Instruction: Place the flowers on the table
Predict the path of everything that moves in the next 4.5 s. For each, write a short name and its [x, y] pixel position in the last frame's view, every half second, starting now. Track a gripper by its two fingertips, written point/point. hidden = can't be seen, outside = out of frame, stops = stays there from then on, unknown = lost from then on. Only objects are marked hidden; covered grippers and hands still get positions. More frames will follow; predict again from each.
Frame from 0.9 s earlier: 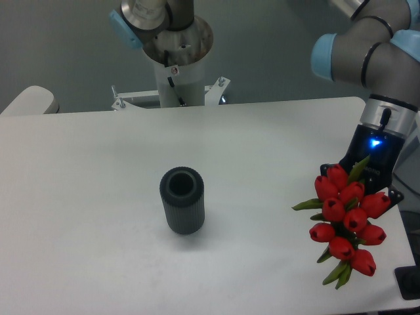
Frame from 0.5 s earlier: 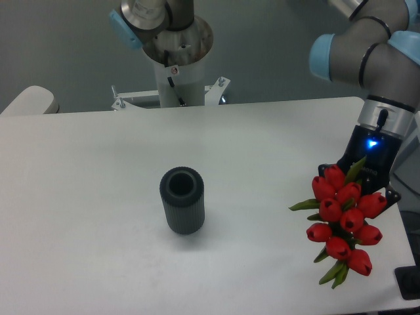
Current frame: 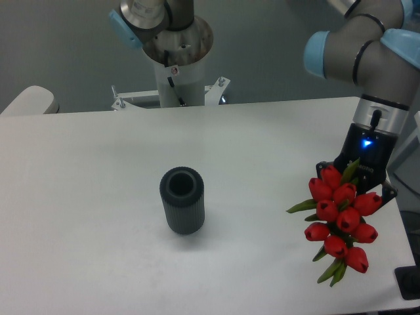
red tulip bouquet: [339, 219] [334, 216] [328, 214] [315, 212] [302, 212] [293, 215] [284, 219] stops
gripper: [347, 229]/[329, 221] [348, 218]/[331, 212] [342, 208]/[328, 202] [336, 198]/[323, 193] [316, 203]/[304, 198] [304, 205]/[293, 200] [320, 211]/[287, 197] [338, 216]/[300, 202] [360, 225]/[317, 208] [386, 210]/[344, 186]

